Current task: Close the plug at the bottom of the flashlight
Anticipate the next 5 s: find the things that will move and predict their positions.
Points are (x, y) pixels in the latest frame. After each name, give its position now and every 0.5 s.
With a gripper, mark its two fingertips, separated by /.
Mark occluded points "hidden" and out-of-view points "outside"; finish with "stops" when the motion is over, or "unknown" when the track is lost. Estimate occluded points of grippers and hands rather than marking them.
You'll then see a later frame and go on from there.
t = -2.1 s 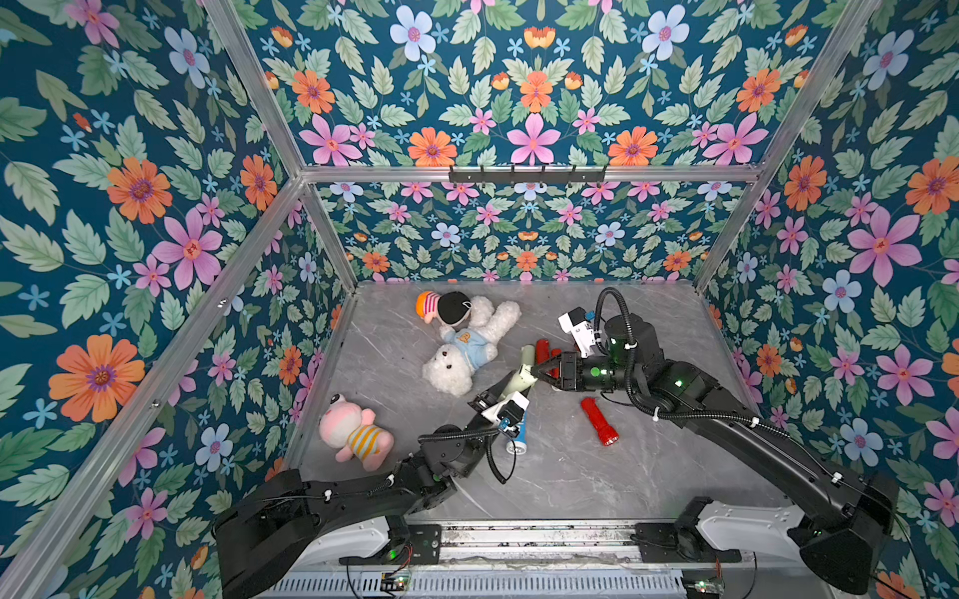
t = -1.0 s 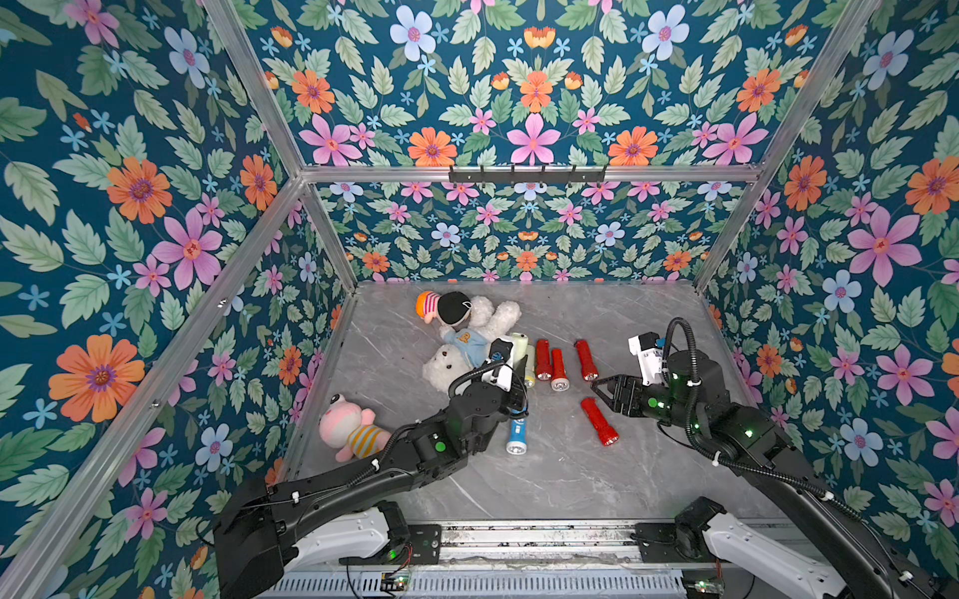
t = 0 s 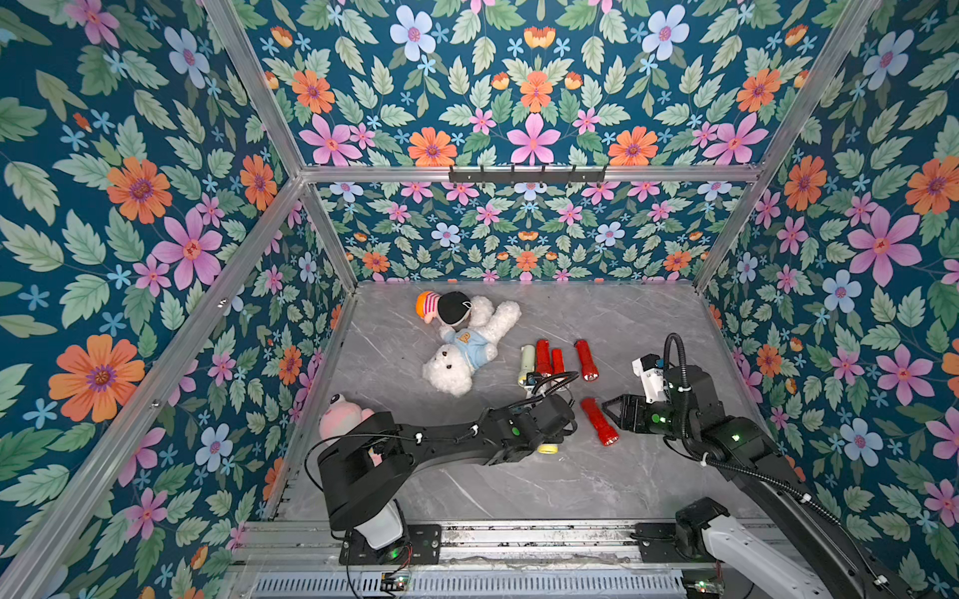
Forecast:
red flashlight: (599, 421) (599, 421) (599, 421) (599, 421) (599, 421) (599, 421) (599, 421) (596, 421) (590, 422) (584, 421) (575, 421)
robot's left gripper: (541, 419)/(555, 419) (537, 424)/(550, 423) (536, 424)/(549, 422) (538, 420)/(556, 417) (547, 403)/(568, 401) (575, 409)/(596, 407) (583, 415)/(604, 414) (593, 416)/(603, 415) (587, 417)/(599, 416) (579, 415)/(600, 415) (577, 413)/(590, 414)

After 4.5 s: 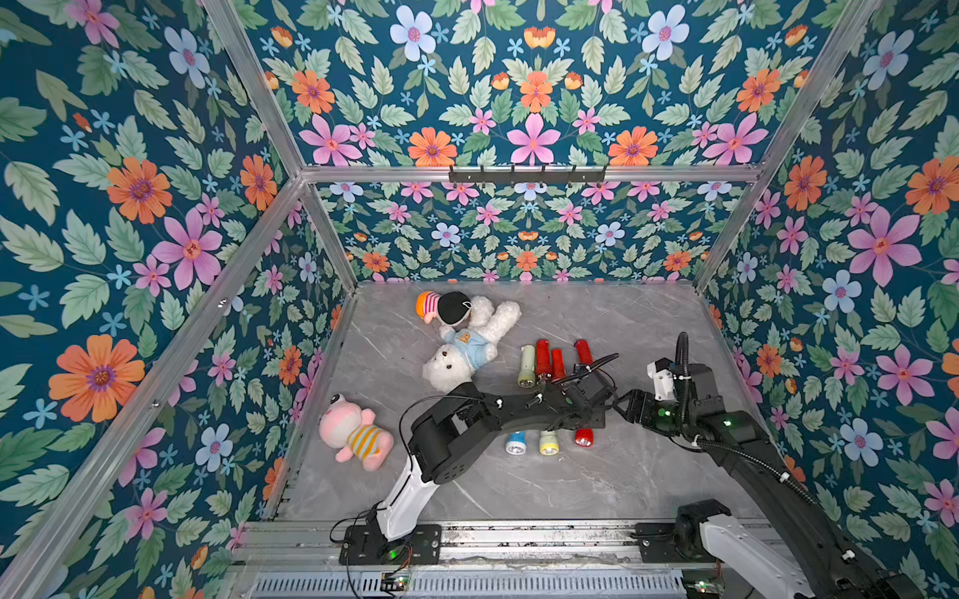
red flashlight: (584, 421) (575, 421) (569, 419) (567, 413) (560, 412) (553, 417) (550, 427) (549, 421) (554, 428) stops
robot's left gripper: (579, 415)/(600, 415) (577, 413)/(590, 414) (565, 403)/(578, 404) (568, 393)/(581, 399) (561, 393)/(572, 404) (554, 405)/(562, 420) (557, 417)/(562, 435) (557, 408)/(561, 426) (565, 413)/(566, 431) stops
robot's right gripper: (613, 404)/(634, 413) (613, 404)/(634, 414) (614, 403)/(635, 413) (612, 405)/(630, 414) (611, 399)/(624, 406) (600, 376)/(610, 380) (573, 377)/(580, 375) (569, 411)/(569, 398) (570, 423)/(567, 408) stops

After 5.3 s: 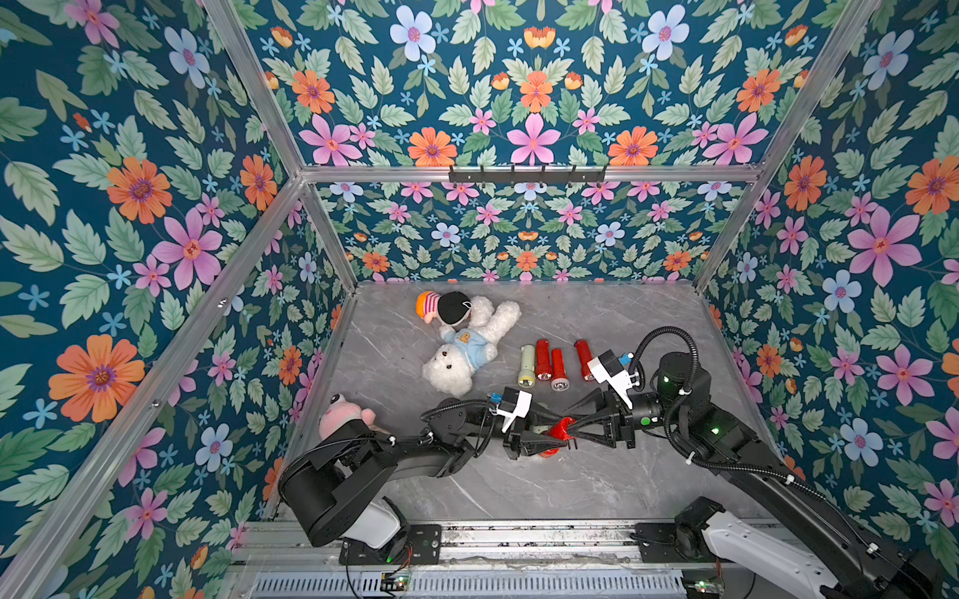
red flashlight: (557, 436) (556, 437) (556, 438) (555, 440) (554, 441) (554, 444) (554, 440) (554, 432) (554, 404) (555, 394) (563, 408)
robot's left gripper: (568, 421)/(566, 439) (567, 421)/(565, 440) (567, 422)/(565, 440) (568, 423)/(565, 442) (567, 427)/(564, 445) (567, 430)/(563, 448) (566, 428)/(562, 446) (562, 420)/(560, 439) (562, 372)/(568, 386) (554, 374)/(566, 378) (561, 399)/(574, 399)
robot's right gripper: (567, 430)/(563, 416) (566, 432)/(562, 417) (566, 434)/(561, 418) (565, 434)/(560, 419) (561, 433)/(557, 421) (558, 429)/(556, 423) (556, 419)/(556, 418) (571, 393)/(571, 393) (603, 395)/(605, 395) (615, 403)/(619, 404) (622, 409)/(627, 410)

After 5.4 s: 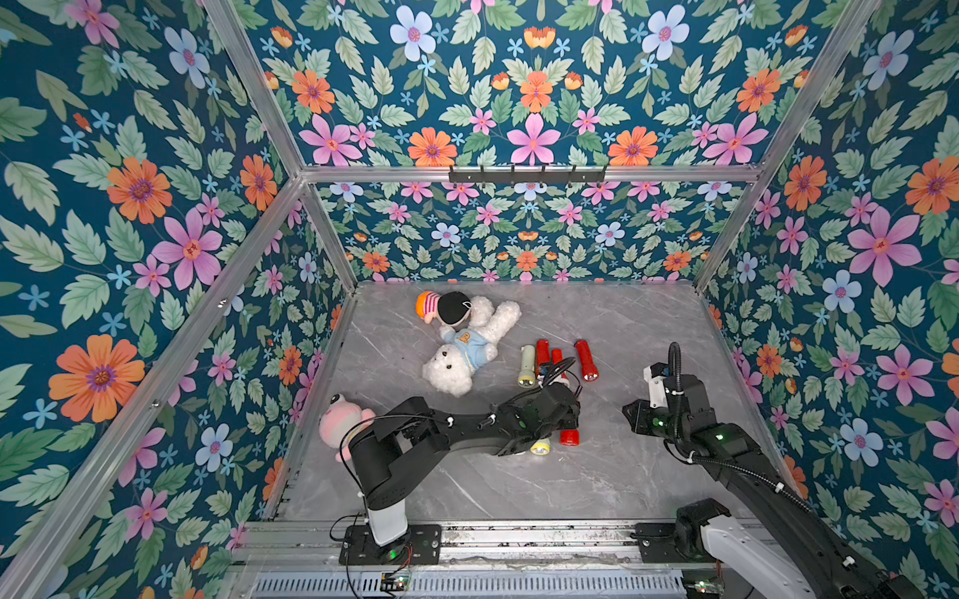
robot's left gripper: (566, 406)/(578, 405) (561, 415)/(574, 414) (556, 417)/(576, 415) (543, 376)/(580, 375) (389, 366)/(432, 357) (365, 377)/(402, 364) (365, 368)/(402, 358) (370, 371)/(407, 363) stops
robot's right gripper: (622, 410)/(629, 411) (622, 410)/(631, 412) (623, 410)/(632, 412) (622, 406)/(636, 408) (626, 392)/(664, 393) (639, 382)/(677, 387) (640, 364)/(676, 370) (641, 365)/(675, 369) (638, 365)/(672, 368) (638, 372)/(674, 375) (641, 365)/(676, 369)

